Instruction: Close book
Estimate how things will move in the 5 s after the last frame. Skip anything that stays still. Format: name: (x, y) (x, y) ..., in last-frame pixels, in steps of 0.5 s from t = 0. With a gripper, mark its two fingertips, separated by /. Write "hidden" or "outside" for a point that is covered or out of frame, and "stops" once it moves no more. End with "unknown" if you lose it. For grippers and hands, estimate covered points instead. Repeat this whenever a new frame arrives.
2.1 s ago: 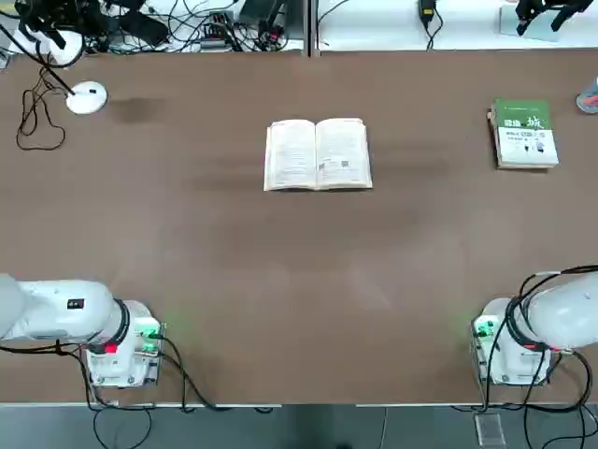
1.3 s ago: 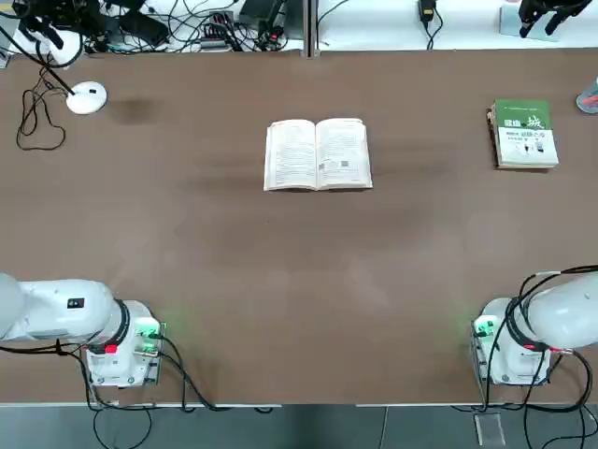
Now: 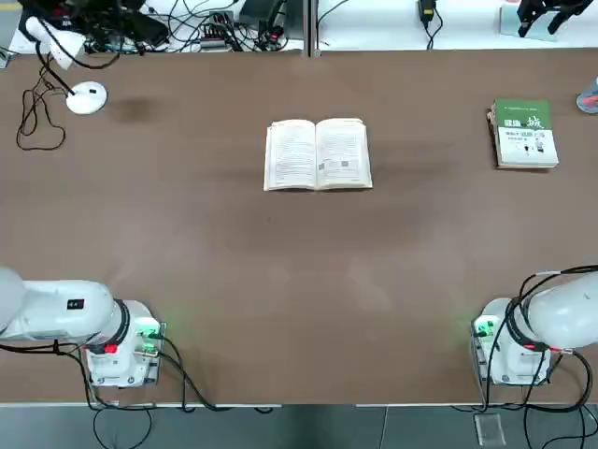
left gripper: (118, 51)/(82, 42) (161, 58)/(123, 51) (186, 65)/(151, 57) (203, 70)/(170, 61) (217, 75)/(185, 65) (223, 77)/(192, 68) (227, 79)/(197, 70) (233, 84)/(205, 76) (240, 90)/(212, 82) (247, 96)/(220, 89) (255, 103)/(228, 96)
right gripper: (522, 37)/(552, 33) (522, 37)/(552, 33) (523, 38)/(534, 37) (510, 43)/(513, 43) (483, 57)/(486, 58) (460, 69)/(463, 70) (440, 80)/(443, 82) (422, 90)/(425, 92) (404, 99)/(406, 101) (390, 108)/(392, 110) (377, 116)/(379, 118)

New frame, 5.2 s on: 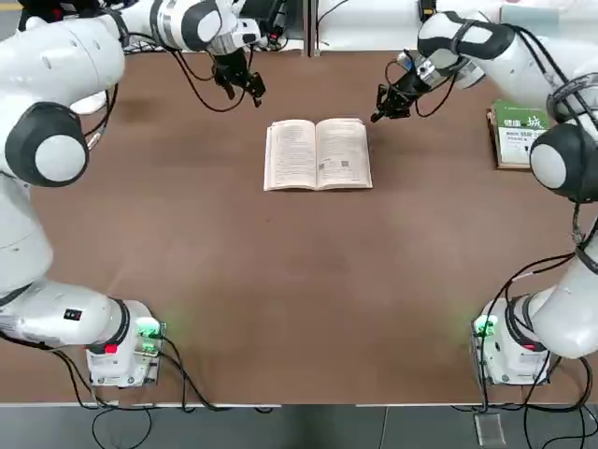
left gripper: (258, 106)/(232, 98) (264, 111)/(239, 103) (272, 116)/(247, 108) (275, 119)/(251, 111) (278, 122)/(255, 114) (281, 123)/(258, 115) (282, 124)/(260, 114) (284, 126)/(264, 115) (288, 131)/(270, 119) (291, 134)/(276, 123) (293, 132)/(280, 123)
right gripper: (372, 120)/(374, 122) (368, 127)/(370, 129) (365, 132)/(367, 134) (365, 136)/(367, 138) (363, 139)/(365, 141) (362, 142)/(364, 144) (361, 143)/(363, 145) stops

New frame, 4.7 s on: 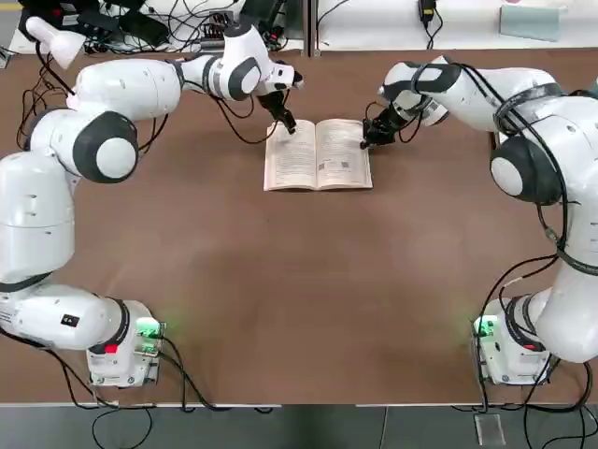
left gripper: (292, 134)/(278, 123) (293, 131)/(281, 123) (297, 128)/(287, 123) (300, 135)/(291, 129) (300, 138)/(291, 131) (301, 132)/(292, 128) (300, 124)/(292, 121) (301, 124)/(293, 123) (298, 127)/(290, 126) stops

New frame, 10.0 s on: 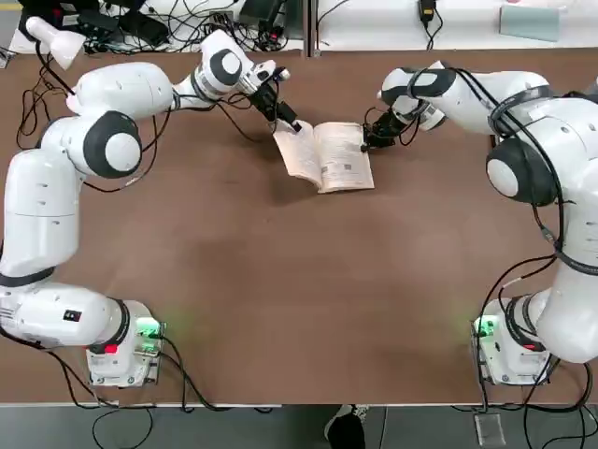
left gripper: (299, 131)/(282, 129) (299, 129)/(282, 128) (298, 126)/(281, 126) (298, 123)/(281, 125) (299, 120)/(280, 124) (301, 119)/(281, 124) (306, 120)/(284, 126) (311, 120)/(287, 128) (317, 120)/(292, 129) (323, 120)/(297, 130) (327, 119)/(302, 130)

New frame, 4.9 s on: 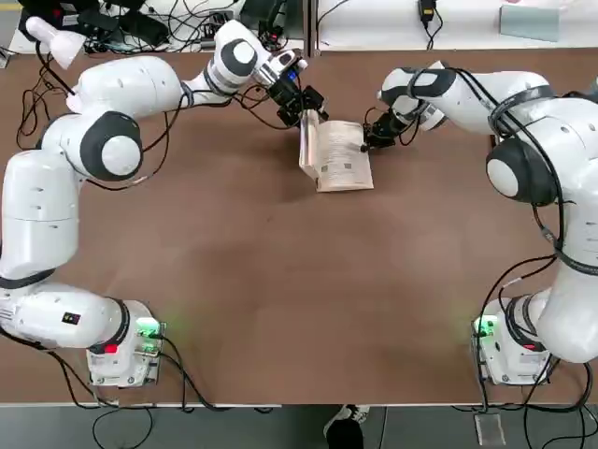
left gripper: (326, 120)/(300, 130) (333, 114)/(309, 128) (333, 112)/(311, 127) (328, 105)/(304, 117) (313, 90)/(288, 93) (287, 71)/(261, 70) (266, 57)/(238, 53) (253, 52)/(223, 45) (234, 46)/(202, 38) (219, 42)/(186, 35) (206, 47)/(173, 40)
right gripper: (362, 151)/(363, 152) (362, 151)/(363, 152) (363, 150)/(365, 152) (366, 146)/(368, 148) (374, 128)/(376, 130) (386, 121)/(388, 123) (403, 113)/(405, 114) (424, 99)/(431, 99) (441, 91)/(458, 88) (456, 82)/(481, 77) (473, 64)/(503, 58)

